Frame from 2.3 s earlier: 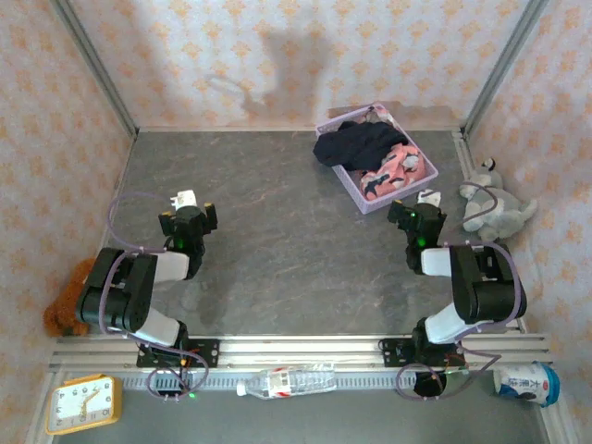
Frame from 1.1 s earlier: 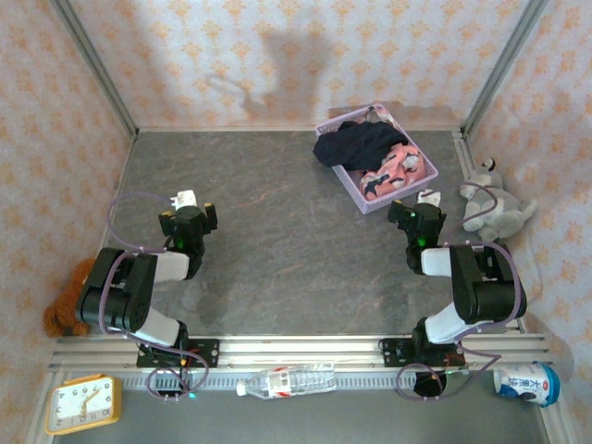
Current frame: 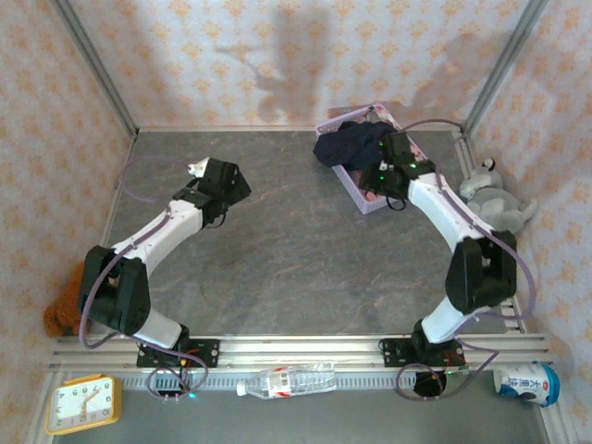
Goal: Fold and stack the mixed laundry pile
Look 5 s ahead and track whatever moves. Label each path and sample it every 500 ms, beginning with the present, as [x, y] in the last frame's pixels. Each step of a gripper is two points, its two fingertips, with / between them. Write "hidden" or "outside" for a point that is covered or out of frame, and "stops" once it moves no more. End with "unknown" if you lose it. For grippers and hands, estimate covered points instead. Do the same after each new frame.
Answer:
navy blue T-shirt: [359, 145] [359, 145] [359, 146] [365, 149] [380, 154] [395, 159] [406, 151] [371, 149] [324, 170] [305, 201] [302, 202]
lilac plastic basket: [376, 159] [376, 159] [377, 160] [385, 163] [400, 166] [416, 170] [422, 172] stops
pink patterned garment: [387, 161] [387, 161] [387, 162] [394, 165] [408, 170] [422, 175] [428, 175] stops
robot's left gripper: [209, 200]/[238, 185] [235, 219]/[265, 206] [239, 215]/[269, 202] [242, 216]/[272, 203] [246, 214]/[275, 202] [244, 218]/[274, 205] [236, 226]/[266, 212] [236, 207]/[265, 191] [202, 220]/[228, 198] [227, 234]/[252, 214] [269, 222]/[290, 206]
robot's right gripper: [367, 182]/[385, 186] [348, 185]/[359, 184] [357, 190]/[363, 189] [368, 197]/[370, 197] [397, 201]/[417, 205] [407, 156]/[427, 166] [417, 155]/[417, 155] [401, 78]/[401, 78] [309, 153]/[324, 162] [322, 199]/[341, 205] [335, 212]/[352, 217]

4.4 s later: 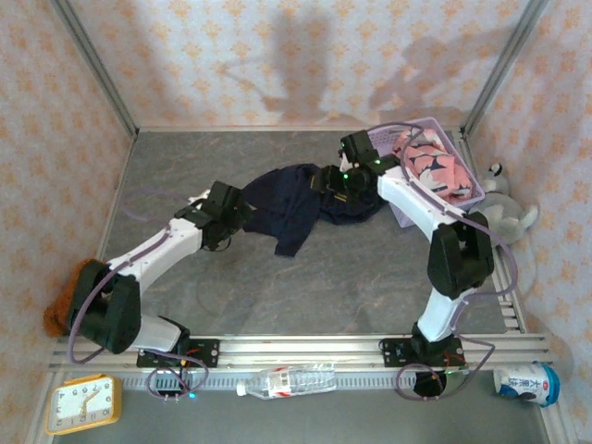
navy blue T-shirt: [305, 201] [303, 202] [306, 201] [305, 191] [293, 164] [283, 157] [284, 187] [285, 199] stops
robot's left gripper: [218, 235]/[244, 214] [263, 222]/[284, 205] [286, 216]/[286, 216] [252, 187]/[252, 187] [202, 112]/[202, 112] [205, 190]/[207, 189] [194, 222]/[215, 207] [209, 275]/[230, 261] [212, 281]/[227, 270] [221, 263]/[221, 263] [228, 241]/[228, 241]
robot's right gripper: [316, 187]/[335, 194] [335, 213]/[354, 219] [349, 206]/[349, 206] [364, 181]/[364, 181] [365, 116]/[365, 116] [340, 125]/[342, 126] [330, 167]/[351, 173] [360, 212]/[380, 220] [360, 213]/[375, 220] [370, 210]/[370, 210] [357, 223]/[372, 228]

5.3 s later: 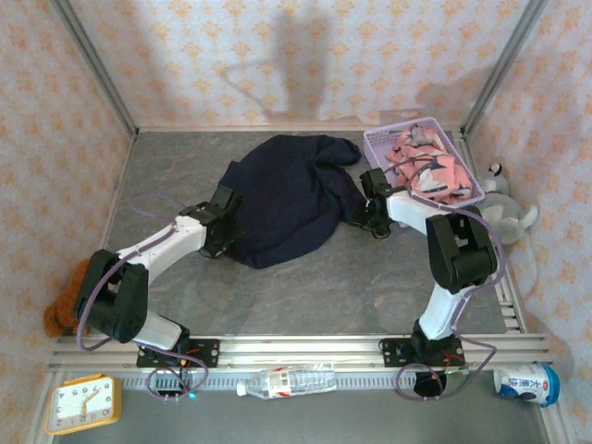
navy blue T-shirt: [288, 197] [287, 195] [287, 184] [287, 160] [285, 166] [283, 193] [280, 220] [280, 221] [280, 221] [278, 206] [273, 193]
robot's left gripper: [228, 241]/[228, 241] [225, 243]/[225, 243] [210, 214]/[210, 214] [202, 137]/[202, 137] [159, 79]/[159, 79] [142, 73]/[142, 73] [171, 142]/[183, 133] [181, 181]/[208, 161] [207, 244]/[227, 230] [205, 225]/[223, 214] [193, 202]/[219, 190]
robot's right gripper: [355, 223]/[371, 228] [365, 218]/[365, 218] [376, 194]/[376, 194] [386, 132]/[386, 132] [436, 84]/[436, 84] [427, 63]/[427, 63] [339, 100]/[350, 104] [345, 138]/[367, 145] [346, 219]/[367, 226] [330, 196]/[349, 204] [326, 173]/[347, 179]

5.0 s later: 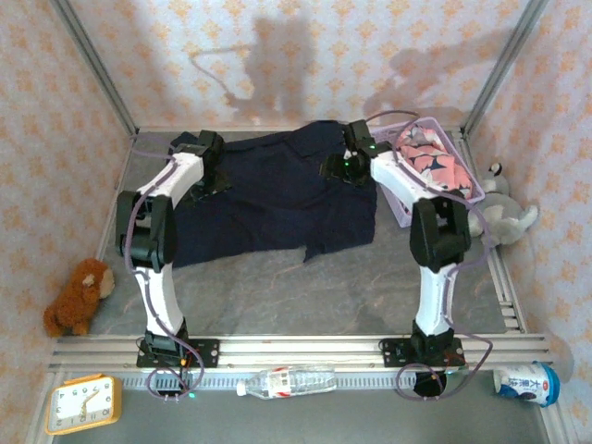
robot's left gripper: [193, 202]/[220, 190] [265, 238]/[287, 233] [302, 254]/[318, 255] [314, 249]/[317, 249] [309, 243]/[309, 243] [298, 244]/[314, 242] [257, 229]/[277, 222] [245, 230]/[264, 223] [236, 232]/[255, 225] [229, 231]/[248, 223] [202, 253]/[221, 244]
robot's right gripper: [327, 174]/[348, 180] [361, 225]/[381, 231] [368, 235]/[385, 241] [366, 238]/[373, 241] [371, 218]/[371, 218] [367, 215]/[381, 220] [359, 247]/[366, 249] [348, 263]/[357, 264] [358, 265]/[358, 265] [368, 275]/[386, 279] [347, 216]/[363, 220]

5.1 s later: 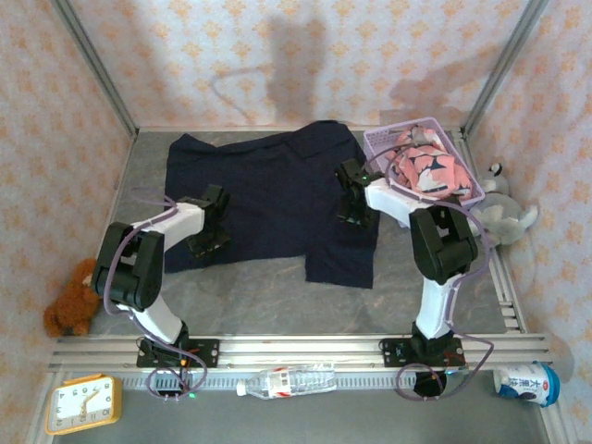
navy blue T-shirt: [277, 202] [274, 203] [274, 204] [273, 204] [271, 205] [268, 206] [266, 193] [265, 187] [265, 185] stops
robot's left gripper: [200, 256]/[218, 245] [191, 260]/[212, 246] [184, 250]/[212, 231] [164, 268]/[187, 243] [156, 281]/[172, 259] [165, 270]/[165, 270] [159, 249]/[159, 249] [156, 214]/[156, 214] [165, 197]/[180, 179] [183, 218]/[192, 208] [189, 225]/[196, 218]
robot's right gripper: [345, 218]/[361, 222] [336, 230]/[362, 238] [345, 269]/[372, 273] [351, 290]/[363, 291] [354, 286]/[354, 286] [352, 277]/[352, 277] [347, 218]/[347, 218] [340, 167]/[340, 167] [332, 153]/[350, 157] [354, 199]/[369, 201] [359, 207]/[373, 208]

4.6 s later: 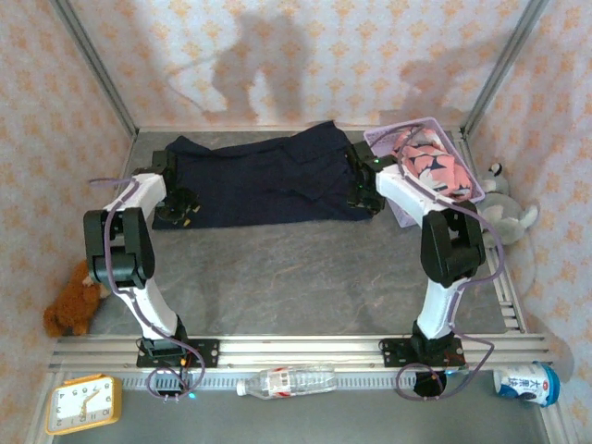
navy blue T-shirt: [265, 181] [265, 181] [265, 181] [265, 181] [265, 184] [267, 203] [270, 228] stops
robot's left gripper: [187, 220]/[194, 212] [189, 225]/[195, 218] [186, 223]/[193, 216] [188, 219]/[199, 211] [213, 217]/[221, 210] [211, 245]/[220, 238] [209, 267]/[222, 255] [220, 260]/[233, 250] [219, 260]/[232, 250] [219, 260]/[232, 250] [214, 260]/[228, 252]
robot's right gripper: [355, 203]/[370, 206] [361, 208]/[371, 209] [373, 208]/[373, 208] [363, 206]/[372, 206] [343, 206]/[352, 207] [347, 228]/[358, 230] [344, 256]/[359, 260] [315, 260]/[330, 261] [309, 225]/[309, 225] [303, 218]/[318, 216] [348, 261]/[363, 261]

